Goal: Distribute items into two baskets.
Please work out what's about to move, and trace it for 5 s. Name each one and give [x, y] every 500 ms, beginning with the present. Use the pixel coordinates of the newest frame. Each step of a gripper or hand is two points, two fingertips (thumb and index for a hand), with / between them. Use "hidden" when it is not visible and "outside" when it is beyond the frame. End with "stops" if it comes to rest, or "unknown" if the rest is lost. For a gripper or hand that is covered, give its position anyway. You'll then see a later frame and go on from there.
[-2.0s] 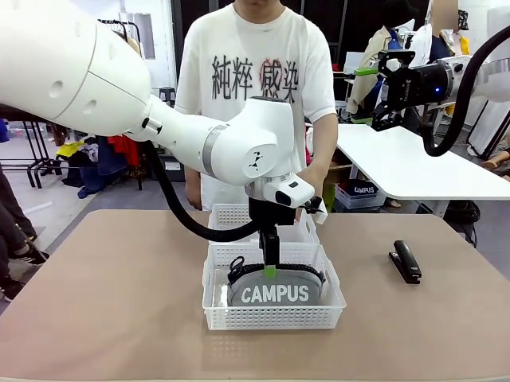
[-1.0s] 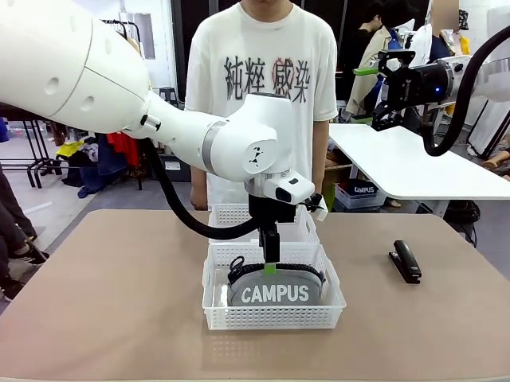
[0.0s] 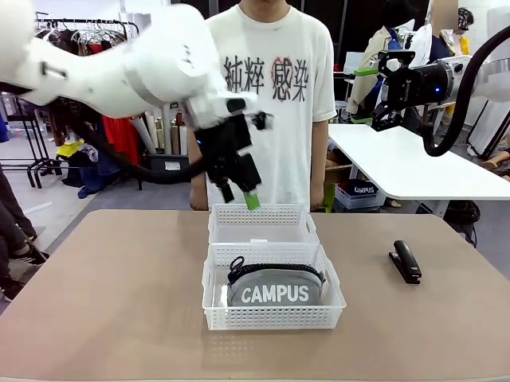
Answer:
robot's left gripper: [254, 208]/[233, 201] [220, 189]/[196, 184] [222, 191]/[199, 187] [214, 165]/[186, 175] [201, 117]/[174, 147] [181, 91]/[161, 130] [182, 92]/[162, 130] [180, 91]/[161, 132] [169, 70]/[165, 118] [174, 61]/[175, 110] [175, 62]/[175, 111]

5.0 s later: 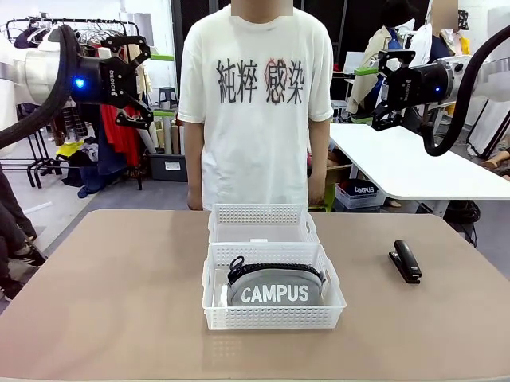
hand on the left: [200, 207]/[200, 213] [189, 208]/[190, 213] [182, 208]/[183, 213] [186, 207]/[187, 213] [189, 207]/[190, 213] [192, 207]/[193, 213] [194, 207]/[195, 213] stops
hand on the right: [309, 198]/[309, 206] [367, 189]/[400, 205] [358, 199]/[393, 218] [354, 199]/[388, 218] [351, 199]/[383, 219] [348, 199]/[380, 219] [349, 199]/[381, 219] [351, 200]/[383, 220] [354, 202]/[385, 221] stops
robot's right gripper: [354, 118]/[356, 74] [354, 118]/[356, 74] [354, 118]/[356, 74] [354, 118]/[356, 74] [354, 118]/[356, 74] [357, 124]/[355, 81] [390, 140]/[369, 110] [427, 171]/[394, 162] [441, 199]/[405, 195] [440, 201]/[404, 196] [443, 217]/[406, 215]

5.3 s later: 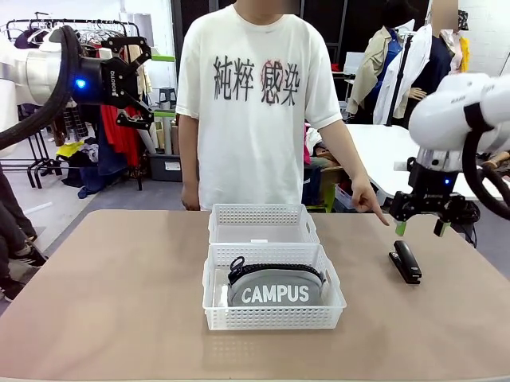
black stapler: [406, 262] [406, 262] [406, 262] [406, 262] [407, 262] [408, 262] [409, 248] [407, 216] [401, 176] [399, 137] [401, 128]
hand on the right: [356, 205]/[388, 225] [355, 206]/[387, 226] [355, 207]/[383, 228] [354, 207]/[382, 228] [353, 207]/[381, 228] [352, 208]/[381, 229] [342, 204]/[363, 220] [308, 205]/[314, 212] [304, 205]/[305, 212] stops
robot's right gripper: [437, 235]/[401, 233] [430, 253]/[396, 252] [424, 253]/[391, 251] [425, 255]/[392, 253] [419, 258]/[395, 256] [412, 259]/[401, 258] [414, 250]/[403, 249] [412, 215]/[400, 214] [404, 171]/[392, 169] [404, 131]/[391, 130] [407, 110]/[395, 108]

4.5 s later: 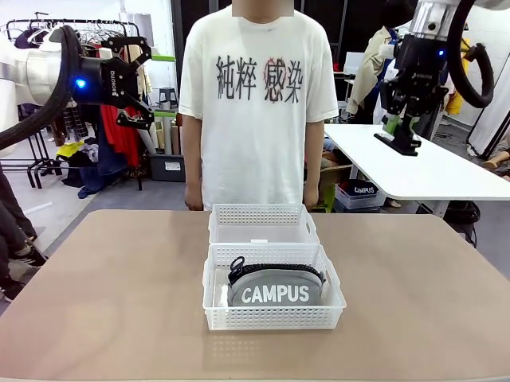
black stapler: [399, 137] [401, 128] [402, 119] [402, 115] [402, 115] [402, 115] [401, 117] [383, 124] [359, 126] [347, 126] [348, 127]
hand on the right: [304, 205]/[305, 212] [305, 204]/[306, 211] [306, 203]/[307, 210] [303, 186]/[309, 202] [295, 181]/[304, 202] [292, 184]/[300, 206] [292, 183]/[299, 206] stops
robot's right gripper: [404, 131]/[391, 130] [407, 110]/[395, 108] [407, 111]/[395, 109] [407, 111]/[394, 109] [407, 111]/[394, 109] [407, 111]/[394, 109] [407, 111]/[394, 109] [384, 121]/[375, 121] [360, 123]/[355, 126] [348, 121]/[344, 124] [349, 123]/[345, 126]

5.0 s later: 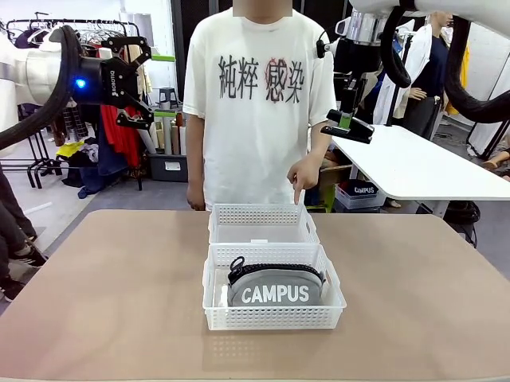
black stapler: [348, 127] [319, 152] [302, 171] [286, 190] [269, 209] [269, 217] [267, 225] [262, 234] stops
robot's right gripper: [349, 123]/[345, 126] [321, 145]/[319, 148] [287, 168]/[287, 172] [271, 200]/[272, 205] [267, 204]/[269, 209] [268, 205]/[269, 211] [264, 221]/[266, 227] [260, 229]/[261, 234] [260, 228]/[262, 235] [258, 219]/[262, 233] [258, 211]/[262, 227]

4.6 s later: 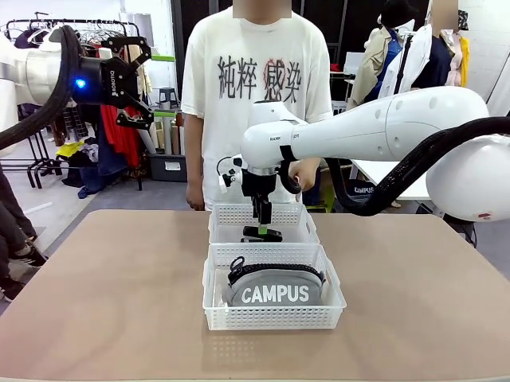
hand on the right: [291, 181]/[298, 201] [295, 188]/[301, 204] [300, 196]/[303, 207] [304, 202]/[305, 209] [305, 203]/[306, 210] stops
robot's right gripper: [258, 217]/[262, 232] [258, 211]/[262, 226] [258, 213]/[261, 228] [266, 191]/[264, 200] [291, 171]/[283, 173] [321, 169]/[307, 165] [314, 171]/[300, 168] [327, 143]/[313, 126] [348, 108]/[337, 75] [378, 108]/[377, 68] [387, 109]/[392, 67]

